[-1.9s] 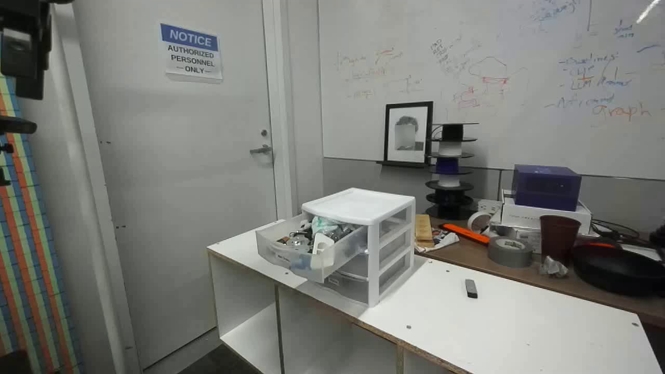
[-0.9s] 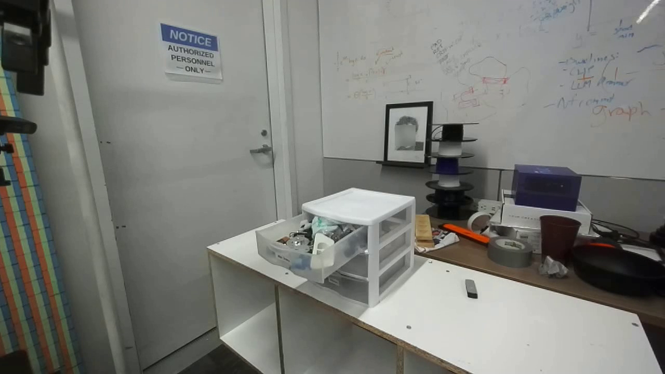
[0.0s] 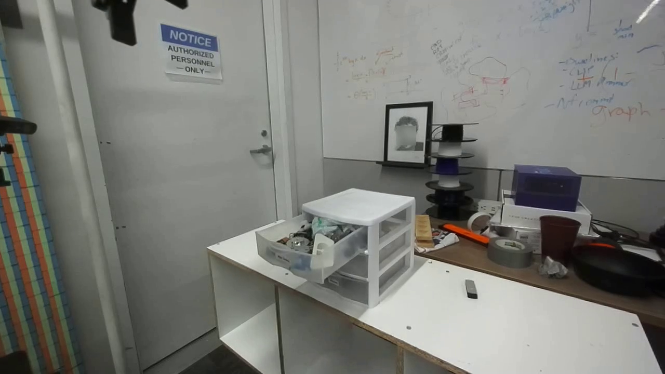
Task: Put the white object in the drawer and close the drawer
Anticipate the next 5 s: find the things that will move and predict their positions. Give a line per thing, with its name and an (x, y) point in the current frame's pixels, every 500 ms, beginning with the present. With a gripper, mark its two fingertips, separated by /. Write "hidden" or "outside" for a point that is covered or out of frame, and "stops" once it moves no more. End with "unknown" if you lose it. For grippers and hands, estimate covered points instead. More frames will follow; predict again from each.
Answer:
gripper: outside/(130, 37) (320, 21)/(259, 46) (436, 72)/(366, 92) (493, 136)/(425, 144) (484, 212)/(428, 210) (501, 232)/(445, 230) (503, 260)/(449, 257) (497, 271)/(447, 266) (498, 276)/(449, 271) (497, 295)/(448, 286) (483, 301)/(454, 295)

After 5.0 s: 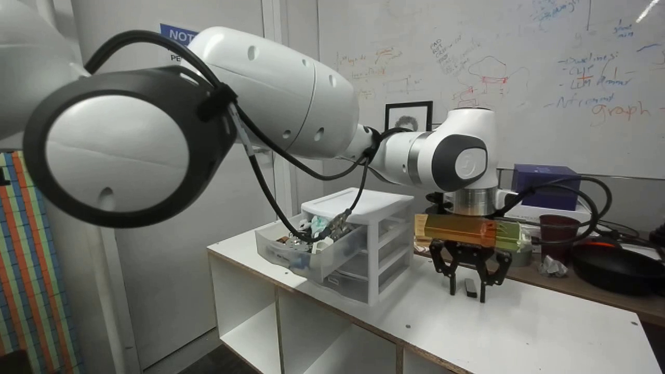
small grey-white stick: (471, 288) (470, 287) (474, 284) (479, 242) (476, 202) (457, 176) (425, 164) (386, 156) (323, 186) (259, 218) (202, 239)
gripper: (483, 301)/(454, 295) (475, 297)/(464, 295) (480, 294)/(470, 292) (490, 249)/(479, 248) (486, 207)/(475, 208) (468, 177)/(457, 179) (435, 162)/(425, 165) (394, 156)/(384, 158) (338, 170)/(327, 172) (261, 206)/(249, 208) (192, 253)/(182, 254)

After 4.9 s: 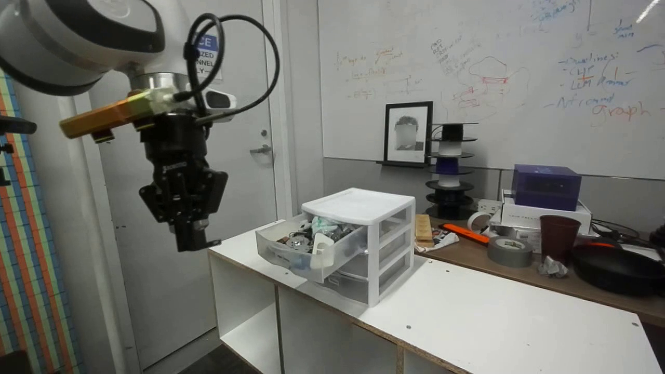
small grey-white stick: (204, 245) (193, 202) (193, 180) (217, 173) (248, 185) (280, 206) (310, 224) (321, 232) (322, 236) stops
gripper: (201, 247)/(190, 249) (183, 210)/(175, 212) (181, 177)/(174, 180) (203, 180)/(197, 182) (241, 182)/(235, 184) (270, 208)/(264, 208) (304, 230)/(298, 229) (312, 230)/(306, 230) (311, 227)/(297, 227) (297, 202)/(271, 206) (238, 195)/(212, 202)

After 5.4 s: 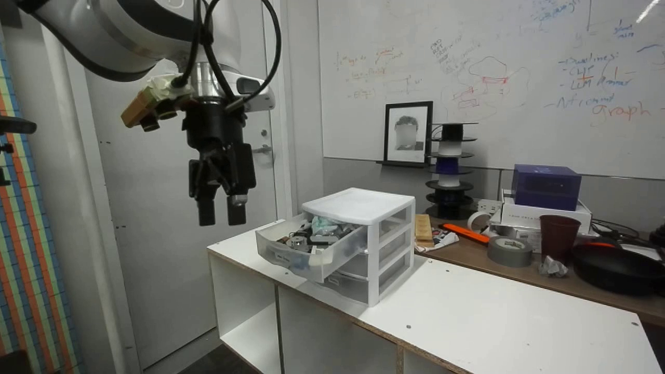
small grey-white stick: (323, 240) (327, 239) (330, 238) (335, 236) (346, 231) hidden hidden hidden hidden hidden hidden
translucent plastic drawer: (314, 245) (317, 244) (319, 243) (323, 241) (340, 231) (352, 225) stops
gripper: (239, 223)/(210, 225) (247, 264)/(218, 261) (260, 276)/(250, 274) (288, 259)/(285, 258) (317, 244)/(314, 244) (348, 227)/(346, 227) (355, 225)/(352, 225) (341, 205)/(338, 205) (299, 221)/(296, 221) (307, 230)/(303, 230) (322, 237)/(318, 237)

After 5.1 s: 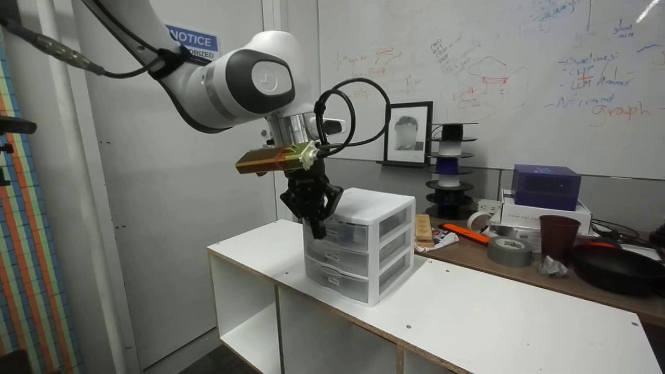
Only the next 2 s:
gripper: (323, 237)/(319, 237) (325, 237)/(321, 237) (312, 244)/(307, 244) (259, 200)/(252, 201) (230, 146)/(200, 157)

